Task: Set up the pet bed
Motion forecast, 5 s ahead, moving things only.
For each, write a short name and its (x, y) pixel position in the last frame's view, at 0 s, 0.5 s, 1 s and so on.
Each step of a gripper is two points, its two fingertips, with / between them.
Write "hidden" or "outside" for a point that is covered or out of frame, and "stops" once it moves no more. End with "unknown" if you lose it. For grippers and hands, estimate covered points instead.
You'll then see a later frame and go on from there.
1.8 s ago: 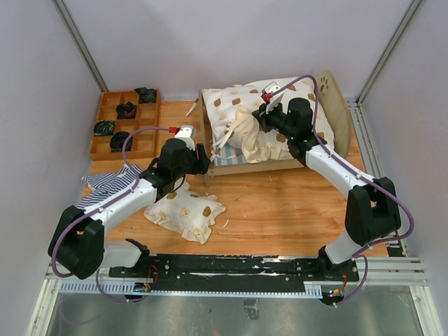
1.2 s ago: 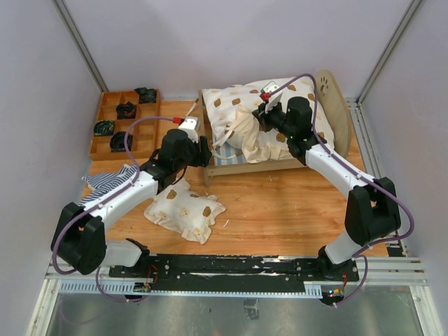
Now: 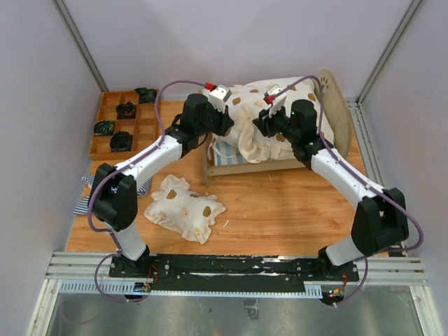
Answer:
wooden pet bed frame: (277, 128) (277, 128) (277, 128) (277, 128) (277, 128) (277, 128) (277, 128) (277, 128) (274, 125) (270, 121) (270, 121)
robot's left gripper: (233, 122)/(233, 122) (231, 117)/(231, 117) (228, 117)/(228, 117) (227, 118)/(227, 118) (225, 122)/(225, 122) (223, 127)/(223, 127) (217, 129)/(223, 130) (197, 139)/(209, 141) (194, 152)/(207, 153) (189, 154)/(201, 152) (184, 168)/(196, 166)
robot's right gripper: (252, 121)/(258, 117) (220, 156)/(224, 149) (216, 157)/(222, 148) (219, 153)/(219, 153) (215, 158)/(215, 157) (210, 161)/(211, 161) (220, 176)/(224, 175) (225, 186)/(231, 184) (214, 172)/(221, 169) (202, 169)/(209, 169) (211, 172)/(213, 172)

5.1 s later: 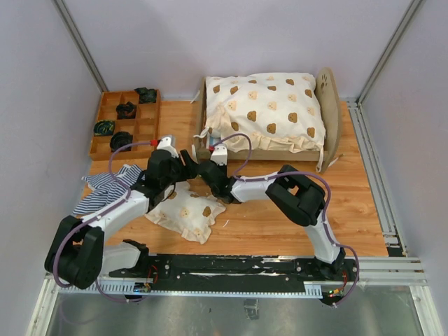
robot's left gripper: (186, 167)/(198, 165) (192, 176)/(202, 175) (196, 169)/(196, 169) (195, 185)/(199, 185) (184, 165)/(193, 163) (187, 162)/(196, 161) (193, 164)/(193, 164) (195, 162)/(195, 162) (208, 194)/(208, 194) (199, 178)/(209, 181) (200, 166)/(211, 175)
robot's right gripper: (214, 172)/(214, 172) (218, 191)/(219, 191) (213, 181)/(214, 181) (220, 175)/(220, 175) (219, 178)/(220, 178) (217, 182)/(217, 181) (216, 181)/(217, 181) (216, 175)/(216, 174) (214, 167)/(215, 167) (211, 165)/(212, 165) (209, 170)/(209, 170)

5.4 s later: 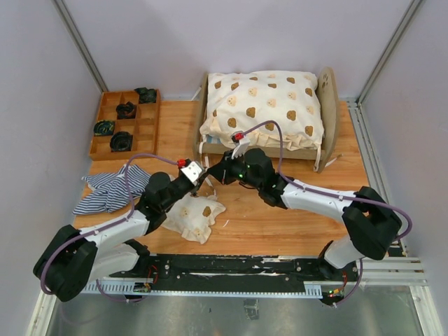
robot's left gripper: (208, 168)/(210, 171) (206, 169)/(206, 169) (200, 167)/(200, 167) (198, 168)/(198, 168) (196, 170)/(196, 170) (194, 176)/(194, 176) (191, 178)/(191, 178) (183, 163)/(191, 163) (198, 164)/(206, 168) (206, 162)/(214, 167) (210, 161)/(210, 161)
robot's right gripper: (208, 170)/(208, 170) (211, 171)/(217, 167) (215, 187)/(214, 178) (219, 196)/(214, 189) (213, 192)/(212, 192) (209, 173)/(209, 173) (212, 159)/(213, 158) (211, 156)/(211, 155) (209, 156)/(209, 155) (206, 158)/(206, 158) (204, 158)/(205, 155)

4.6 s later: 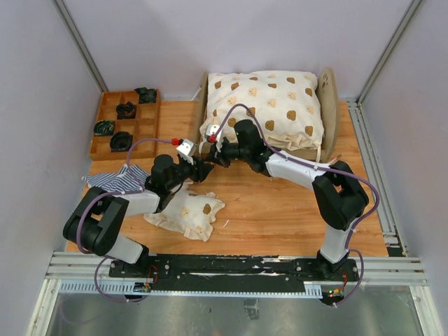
robot's left gripper: (206, 160)/(214, 166) (211, 162)/(211, 162) (213, 162)/(213, 162) (211, 161)/(212, 161) (199, 167)/(206, 167) (195, 163)/(202, 161) (199, 160)/(206, 159) (204, 157)/(206, 157) (203, 161)/(203, 161) (206, 164)/(206, 164) (191, 158)/(197, 157)
robot's right gripper: (205, 159)/(205, 158) (205, 159)/(208, 152) (212, 167)/(215, 157) (211, 162)/(211, 161) (210, 160)/(211, 159) (213, 159)/(214, 159) (215, 160)/(216, 159) (216, 159)/(216, 158) (213, 161)/(213, 160) (208, 160)/(208, 160) (207, 163)/(207, 163)

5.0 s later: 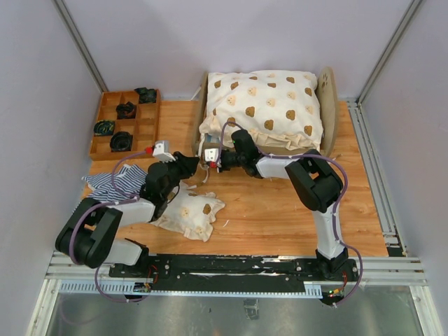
robot's left gripper: (193, 158)/(198, 157) (187, 159)/(193, 153) (192, 157)/(196, 150) (198, 159)/(199, 157) (198, 154)/(198, 154) (196, 154)/(196, 154) (194, 153)/(194, 153) (170, 126)/(170, 126) (158, 121)/(158, 121) (150, 135)/(153, 132) (158, 153)/(169, 143)
robot's right gripper: (207, 163)/(207, 162) (207, 163)/(206, 163) (207, 163)/(207, 163) (207, 162)/(207, 162) (212, 177)/(208, 166) (206, 181)/(200, 172) (202, 177)/(202, 176) (210, 169)/(209, 168) (215, 164)/(215, 163) (219, 164)/(219, 160) (217, 154)/(220, 148)

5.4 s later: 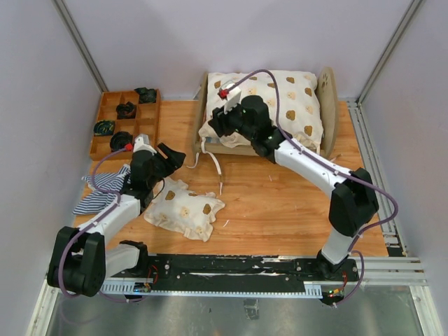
robot's left gripper: (173, 161)/(184, 154) (181, 174)/(191, 169) (178, 173)/(188, 168) (176, 174)/(185, 167) (177, 168)/(188, 163) (195, 160)/(208, 158) (206, 159)/(219, 158) (203, 157)/(217, 156) (198, 156)/(213, 154) stops
robot's right gripper: (209, 123)/(217, 116) (206, 121)/(215, 116) (202, 129)/(203, 129) (191, 151)/(192, 147) (217, 148)/(227, 138) (271, 147)/(284, 142) (280, 144)/(290, 142) (289, 144)/(289, 144) (300, 147)/(300, 147) (310, 146)/(311, 146) (311, 140)/(311, 140)

